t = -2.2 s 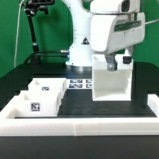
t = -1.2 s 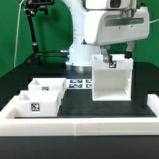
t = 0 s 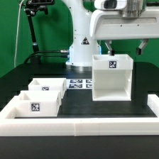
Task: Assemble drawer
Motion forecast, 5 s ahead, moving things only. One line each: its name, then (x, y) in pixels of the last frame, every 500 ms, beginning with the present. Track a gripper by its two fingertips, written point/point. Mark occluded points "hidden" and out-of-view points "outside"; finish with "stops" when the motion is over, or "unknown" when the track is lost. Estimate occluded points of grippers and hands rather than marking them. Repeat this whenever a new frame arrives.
white drawer housing: (112, 77) (112, 77) (112, 77) (112, 77) (112, 78) (113, 78) (113, 80) (113, 86) (113, 89) (113, 91) (114, 90)
gripper: (114, 55)/(136, 54) (115, 56)/(138, 55) (118, 60)/(139, 59) (120, 65)/(141, 63) (128, 64)/(132, 64) (130, 64)/(131, 64) (130, 65)/(132, 65) (132, 70)/(133, 70) (132, 70)/(134, 70) (133, 74)/(135, 74) (135, 74)/(136, 74)

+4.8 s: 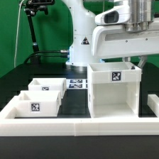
white drawer housing: (114, 91) (113, 89) (111, 88) (117, 88) (127, 88) (134, 90) (138, 92) (139, 93) (140, 93) stops
gripper: (134, 74)/(136, 74) (135, 74)/(137, 74) (128, 74)/(130, 74) (131, 74)/(133, 74) (131, 77)/(132, 77) (135, 77)/(135, 78) (144, 81)/(145, 81) (148, 81)/(149, 81) (148, 81)/(148, 82) (148, 82)/(148, 82) (144, 80)/(152, 84)

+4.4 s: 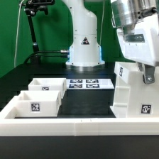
gripper: (148, 82)/(148, 82) (146, 81)/(151, 83) (143, 79)/(155, 84) (137, 62)/(154, 62) (122, 58)/(141, 56) (115, 61)/(142, 61) (75, 60)/(103, 59) (75, 61)/(104, 60) (64, 74)/(92, 75) (55, 80)/(83, 81) (48, 83)/(75, 83)

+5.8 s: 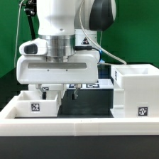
white drawer tray with knob: (38, 104) (38, 104) (39, 103) (39, 102) (39, 102) (40, 102) (40, 102) (40, 101) (42, 99) (46, 99) (56, 101)
gripper: (45, 98)/(70, 98) (45, 99)/(70, 99) (47, 102)/(70, 102) (46, 102)/(70, 102) (48, 102)/(71, 102) (51, 103)/(67, 102) (58, 102)/(60, 102) (58, 102)/(60, 102) (60, 98)/(61, 98) (60, 98)/(61, 98) (63, 98)/(64, 98)

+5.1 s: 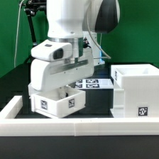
white drawer tray with knob: (58, 102) (65, 103) (80, 104) (85, 105) (91, 105) (95, 105) (97, 106) (103, 109) (102, 109) (103, 110) (104, 110)
gripper: (66, 99)/(67, 99) (65, 99)/(66, 99) (70, 101)/(70, 100) (70, 103)/(70, 102) (79, 101)/(79, 101) (82, 101)/(82, 101) (85, 101)/(85, 101) (90, 104)/(89, 104) (89, 106)/(89, 105) (90, 106)/(89, 105) (92, 107)/(92, 106)

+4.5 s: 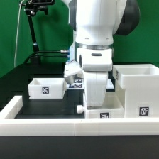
white drawer tray with knob: (103, 110) (104, 110) (105, 110) (106, 110) (106, 110) (111, 110) (114, 110) stops
gripper: (90, 106)/(89, 105) (92, 107)/(92, 106) (92, 107)/(92, 106) (96, 107)/(96, 106) (94, 107)/(94, 107) (96, 108)/(96, 107) (100, 108)/(99, 107) (100, 106)/(98, 99) (93, 91)/(91, 83) (76, 89)/(74, 82) (60, 97)/(58, 88)

